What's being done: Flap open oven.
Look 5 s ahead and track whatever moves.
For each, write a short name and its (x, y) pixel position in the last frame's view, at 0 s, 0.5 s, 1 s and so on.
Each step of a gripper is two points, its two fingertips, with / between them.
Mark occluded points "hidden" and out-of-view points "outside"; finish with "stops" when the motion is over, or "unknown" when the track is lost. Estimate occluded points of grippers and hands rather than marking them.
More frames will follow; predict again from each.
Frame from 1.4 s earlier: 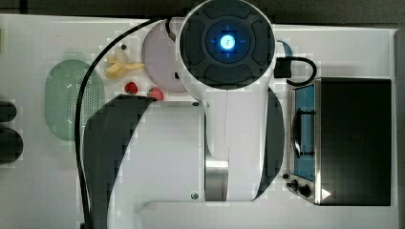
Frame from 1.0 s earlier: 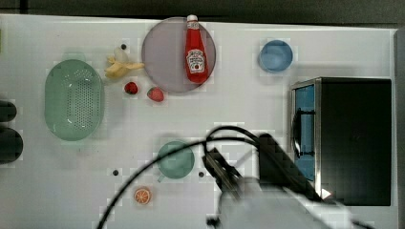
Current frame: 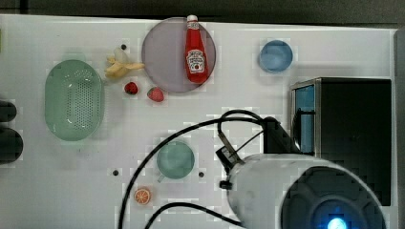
blue toaster oven door: (304, 133) (304, 133) (304, 133) (304, 133) (304, 133) (304, 133) (304, 133) (289, 132) (273, 131) (269, 131) (268, 131)
gripper: (244, 184)/(235, 171) (301, 174)/(289, 165) (338, 157)/(325, 152) (328, 137)/(315, 135) (319, 132)/(307, 131) (315, 134)/(304, 134) (312, 136)/(301, 136) (286, 133)/(276, 134) (257, 134)/(249, 135) (248, 134)/(240, 135) (237, 122)/(229, 119)

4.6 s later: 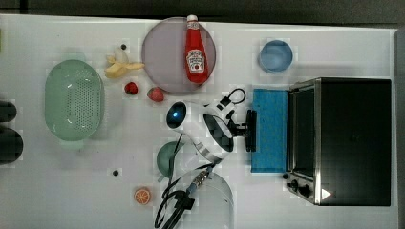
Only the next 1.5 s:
gripper: (247, 133)/(240, 134) (235, 118)/(227, 115) (229, 111)/(220, 103) (246, 128)/(234, 116)

